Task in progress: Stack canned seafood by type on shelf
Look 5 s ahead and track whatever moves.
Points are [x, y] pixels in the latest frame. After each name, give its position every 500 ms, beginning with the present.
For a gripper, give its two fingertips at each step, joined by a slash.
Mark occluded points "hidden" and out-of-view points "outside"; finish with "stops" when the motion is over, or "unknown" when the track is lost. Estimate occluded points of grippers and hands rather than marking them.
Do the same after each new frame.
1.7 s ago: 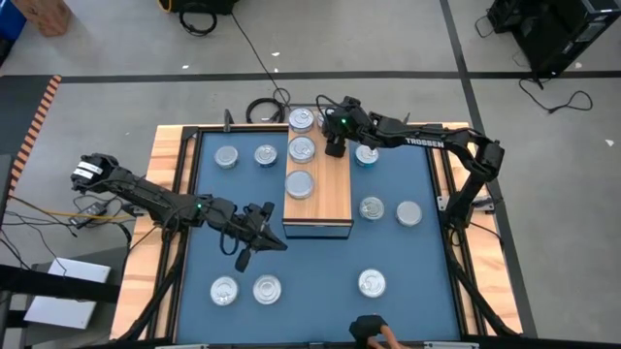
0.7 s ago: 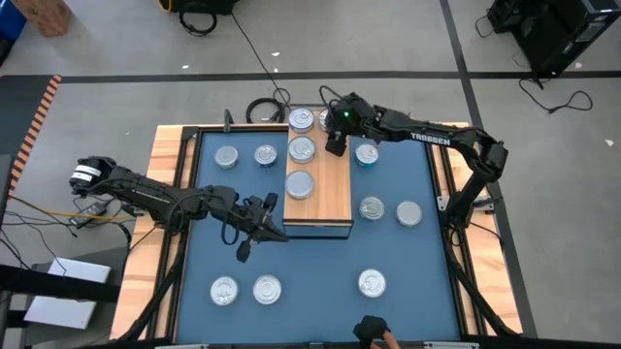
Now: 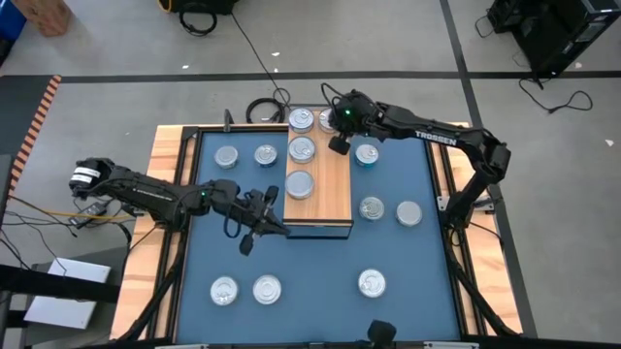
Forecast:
silver pull-tab can: [267, 289] [267, 289] [267, 289] [267, 289] [267, 289] [267, 289] [267, 289] [267, 289] [267, 289] [265, 285] [260, 276]
robot's left gripper: [290, 232]/[290, 232] [291, 228]/[291, 229] [291, 227]/[291, 227] [281, 228]/[281, 229] [252, 261]/[252, 261] [233, 279]/[232, 280] [258, 272]/[258, 273] [265, 277]/[265, 277] [265, 280]/[265, 281] [259, 278]/[259, 278] [249, 267]/[249, 267]
robot's right gripper: [336, 122]/[336, 121] [339, 127]/[339, 127] [340, 127]/[341, 127] [328, 160]/[328, 160] [334, 197]/[334, 197] [333, 210]/[333, 210] stops

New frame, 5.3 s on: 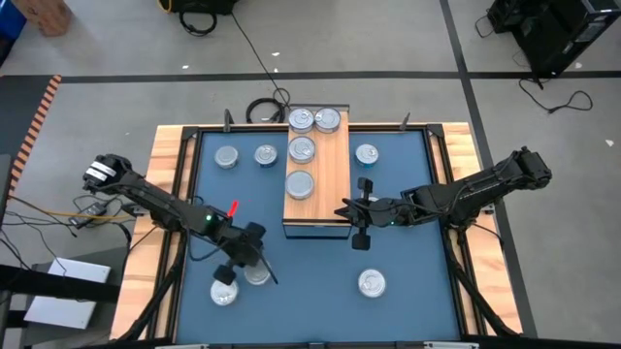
silver can with teal label: [224, 291] [224, 291] [224, 291] [224, 291] [224, 291] [224, 291] [224, 290] [225, 288] [231, 285] [237, 283] hidden
silver pull-tab can: [257, 271] [254, 268] hidden hidden hidden [237, 228] stops
robot's left gripper: [255, 266]/[255, 266] [255, 268]/[255, 268] [237, 243]/[237, 243] [237, 227]/[237, 227] [228, 241]/[228, 241] [214, 276]/[214, 276] [227, 293]/[227, 293] [235, 289]/[235, 289] [244, 278]/[244, 278] [257, 278]/[257, 278] [265, 284]/[265, 284]
robot's right gripper: [335, 213]/[335, 213] [336, 214]/[336, 213] [337, 214]/[337, 213] [337, 213]/[337, 213] [337, 213]/[337, 213] [337, 213]/[337, 213] [336, 213]/[336, 213] [333, 218]/[333, 217] [317, 225]/[318, 224] [328, 237]/[328, 237] [337, 224]/[337, 223]

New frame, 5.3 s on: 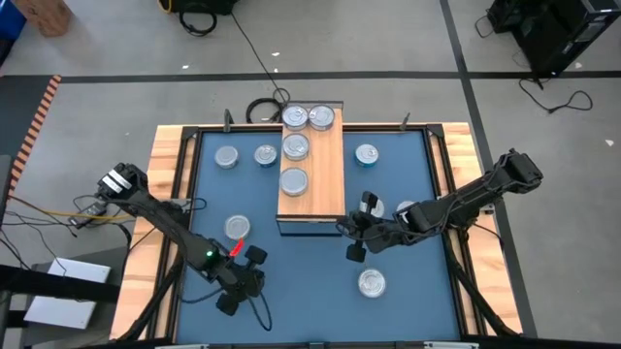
silver can with teal label: hidden hidden [252, 281] [258, 278] [267, 272] [277, 266] [280, 262] [282, 260] [281, 262] [289, 261] [299, 261]
robot's left gripper: [257, 288]/[257, 288] [234, 297]/[234, 297] [240, 285]/[240, 285] [268, 272]/[268, 272] [284, 272]/[284, 272] [273, 273]/[271, 278] [274, 271]/[271, 277] [276, 270]/[275, 271] [277, 273]/[277, 273] [289, 269]/[289, 269] [305, 265]/[305, 265]
robot's right gripper: [337, 220]/[337, 219] [338, 226]/[339, 224] [342, 254]/[342, 253] [342, 256]/[342, 256] [340, 257]/[340, 257] [339, 255]/[339, 254] [339, 254]/[339, 253] [339, 254]/[339, 253] [338, 255]/[338, 254] [326, 266]/[326, 257] [320, 267]/[320, 252]

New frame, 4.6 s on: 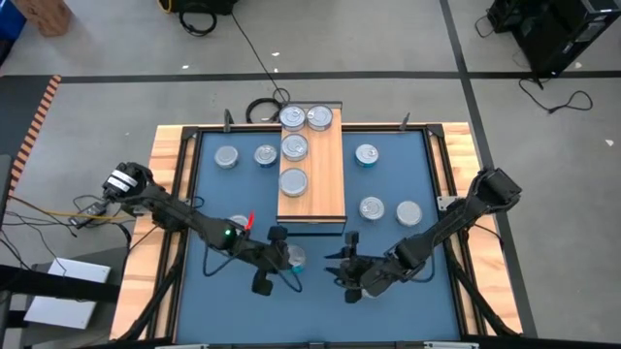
silver can with teal label: [292, 260] [301, 261] [311, 262] [317, 262] [317, 264] [315, 267] [313, 269] [313, 267] [313, 260] stops
robot's left gripper: [292, 267]/[292, 267] [307, 265]/[307, 265] [317, 263]/[317, 263] [318, 264]/[318, 264] [313, 265]/[312, 273] [307, 277]/[306, 281] [287, 257]/[287, 258] [275, 246]/[275, 247] stops
robot's right gripper: [324, 268]/[324, 257] [320, 267]/[319, 251] [320, 269]/[318, 254] [320, 268]/[318, 258] [320, 270]/[320, 261] [318, 272]/[316, 262] [316, 276]/[314, 266] [317, 273]/[315, 263] [315, 266]/[316, 255] [316, 264]/[319, 247] [317, 265]/[320, 246]

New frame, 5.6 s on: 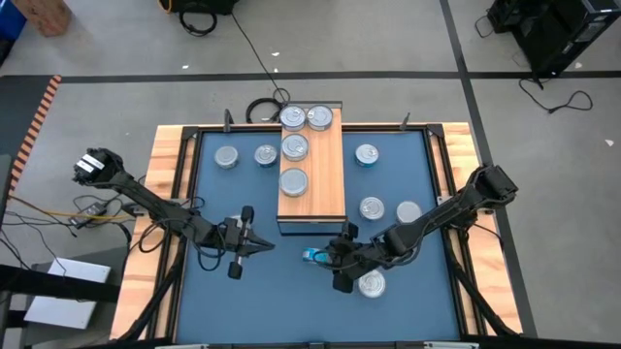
silver can with teal label: [316, 256] [316, 255] [316, 254] hidden hidden hidden [330, 167] [334, 155] [329, 152] [325, 149] [325, 147]
robot's right gripper: [323, 265]/[325, 250] [319, 267]/[323, 248] [317, 264]/[320, 245] [317, 264]/[320, 246] [317, 260]/[318, 249] [311, 270]/[310, 259] [325, 195]/[327, 187] [337, 159]/[337, 152] [325, 158]/[325, 150] [325, 155]/[325, 145] [321, 160]/[322, 145]

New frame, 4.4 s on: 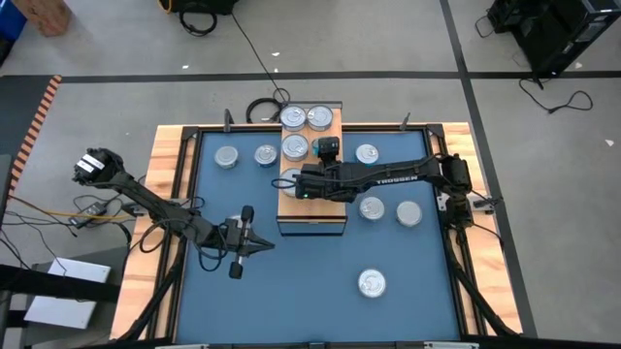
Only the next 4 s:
robot's left gripper: [275, 246]/[274, 248] [275, 247]/[274, 248] [275, 247]/[274, 248] [275, 247]/[274, 248] [275, 244]/[275, 246] [276, 241]/[276, 242] [279, 233]/[279, 234] [290, 207]/[290, 208] [288, 199]/[288, 199]
robot's right gripper: [325, 155]/[324, 146] [322, 158]/[322, 144] [321, 157]/[323, 141] [319, 159]/[321, 143] [338, 150]/[339, 147] [341, 149]/[341, 148] [338, 149]/[338, 149] [338, 157]/[338, 157] [338, 159]/[338, 158]

